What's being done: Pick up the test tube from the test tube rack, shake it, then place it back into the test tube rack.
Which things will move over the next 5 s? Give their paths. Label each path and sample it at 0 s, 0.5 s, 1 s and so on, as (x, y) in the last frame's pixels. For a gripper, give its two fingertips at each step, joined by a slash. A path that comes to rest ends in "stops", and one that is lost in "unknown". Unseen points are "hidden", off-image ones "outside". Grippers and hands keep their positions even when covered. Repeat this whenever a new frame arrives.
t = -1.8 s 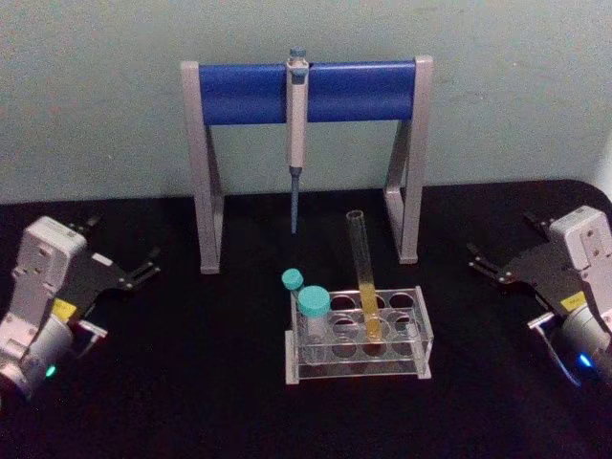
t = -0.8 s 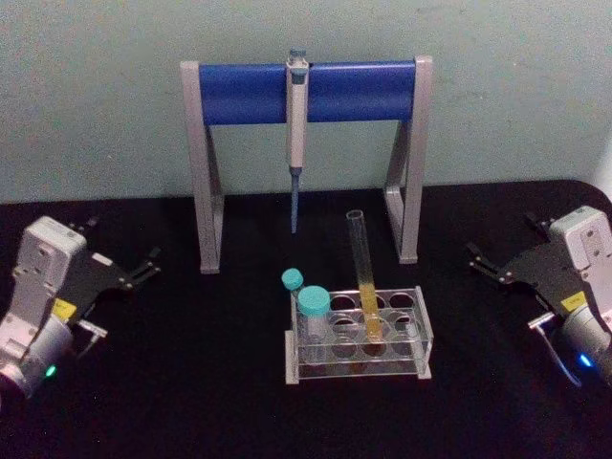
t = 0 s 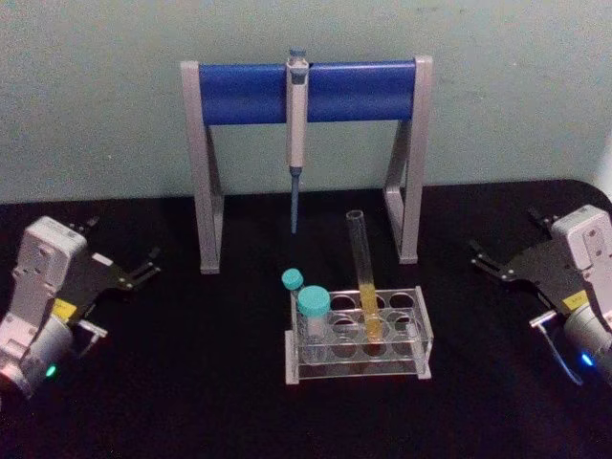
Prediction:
robot's right gripper: (477, 241)/(533, 211) (459, 217)/(516, 182) (400, 238)/(449, 190) (362, 245)/(406, 203) (346, 248)/(389, 213) (341, 257)/(382, 221) (339, 258)/(380, 222) (339, 257)/(380, 222) (347, 249)/(371, 229) (356, 243)/(366, 235) (356, 243)/(366, 235)

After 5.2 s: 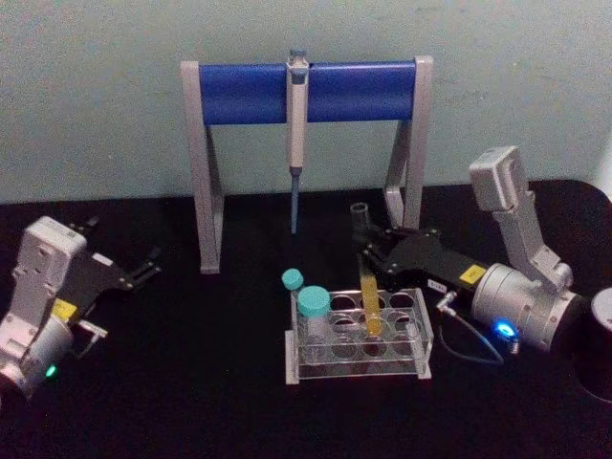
glass test tube with yellow liquid: (366, 270) (381, 238) (397, 207) (398, 210) (391, 236) (449, 235) (440, 179) (412, 205) (426, 223) (449, 191) (388, 202)
robot's right gripper: (359, 236)/(369, 228) (378, 187)/(389, 179) (402, 162)/(414, 154) (395, 167)/(406, 158) (394, 205)/(403, 194) (444, 205)/(454, 194) (436, 150)/(449, 141) (406, 166)/(416, 158) (442, 199)/(452, 189) (445, 163)/(457, 154) (386, 171)/(397, 162)

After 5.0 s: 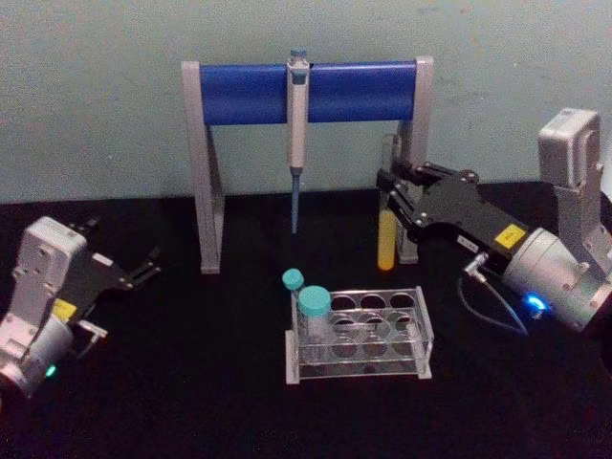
glass test tube with yellow liquid: (388, 202) (429, 231) (417, 223) (405, 215) (403, 218) (392, 229) (378, 238) (373, 249) (369, 262) (366, 272) (367, 275)
robot's right gripper: (386, 171)/(397, 162) (425, 200)/(436, 189) (439, 157)/(451, 148) (410, 157)/(420, 150) (415, 186)/(424, 176) (391, 198)/(400, 189) (377, 207)/(386, 197) (370, 218)/(379, 209) (366, 230)/(374, 221) (362, 241)/(371, 232) (362, 244)/(370, 236)

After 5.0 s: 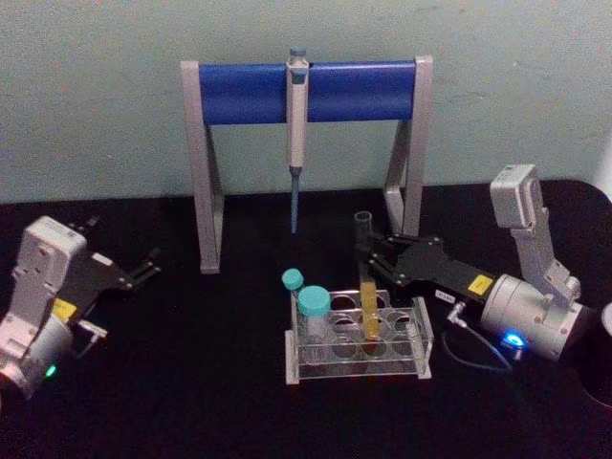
robot's right gripper: (362, 244)/(370, 236) (362, 244)/(371, 235) (352, 251)/(376, 227) (346, 258)/(384, 221) (375, 200)/(422, 168) (451, 206)/(509, 192) (455, 239)/(511, 227) stops

